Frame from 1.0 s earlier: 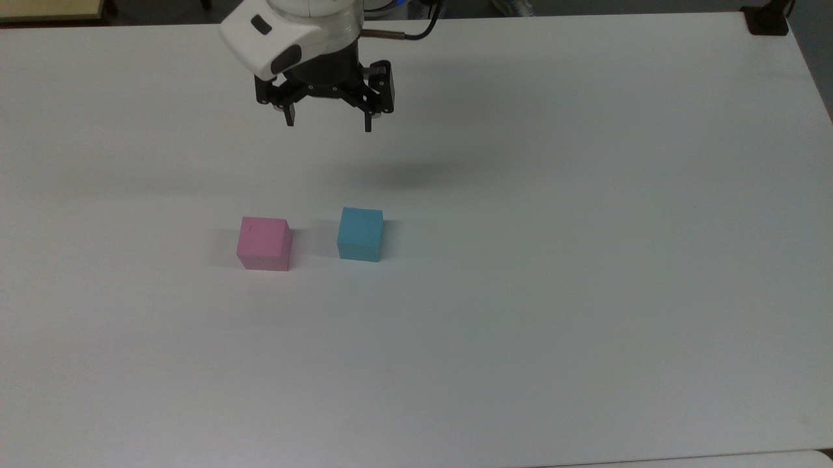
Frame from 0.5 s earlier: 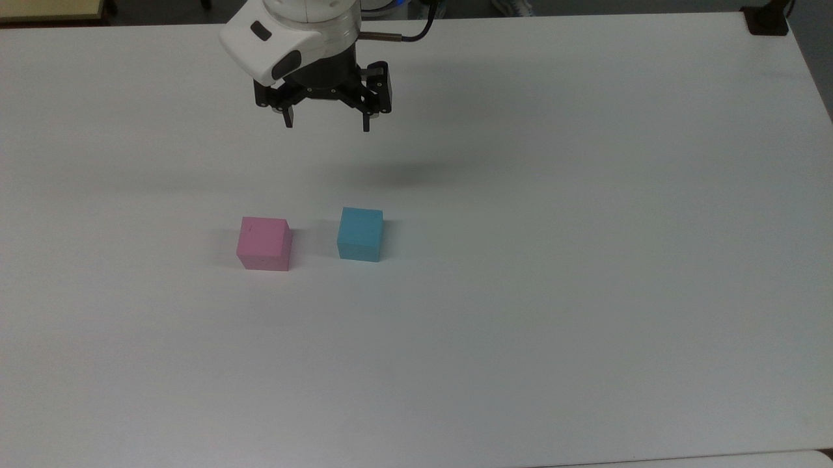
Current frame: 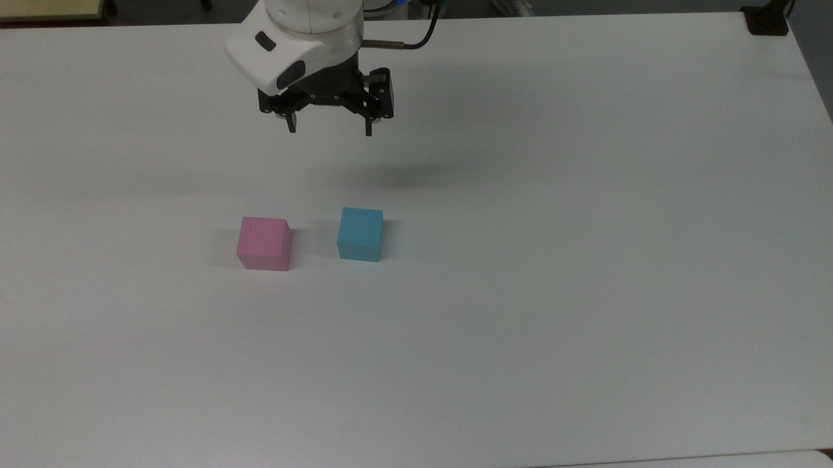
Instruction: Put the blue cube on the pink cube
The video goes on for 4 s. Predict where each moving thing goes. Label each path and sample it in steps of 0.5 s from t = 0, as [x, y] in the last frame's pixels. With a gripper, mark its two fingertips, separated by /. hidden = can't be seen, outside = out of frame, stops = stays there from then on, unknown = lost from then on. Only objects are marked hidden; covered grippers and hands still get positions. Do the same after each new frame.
blue cube: [361, 234] [361, 234] [361, 234] [363, 236] [361, 235] [357, 235] [277, 221] [261, 225] [259, 225]
gripper: [297, 128]/[365, 130] [321, 190]/[383, 190] [346, 231]/[403, 231] [344, 233]/[396, 233] [335, 229]/[393, 230] [343, 234]/[379, 235] [260, 216]/[299, 217] [245, 222]/[282, 223] [220, 210]/[284, 212]

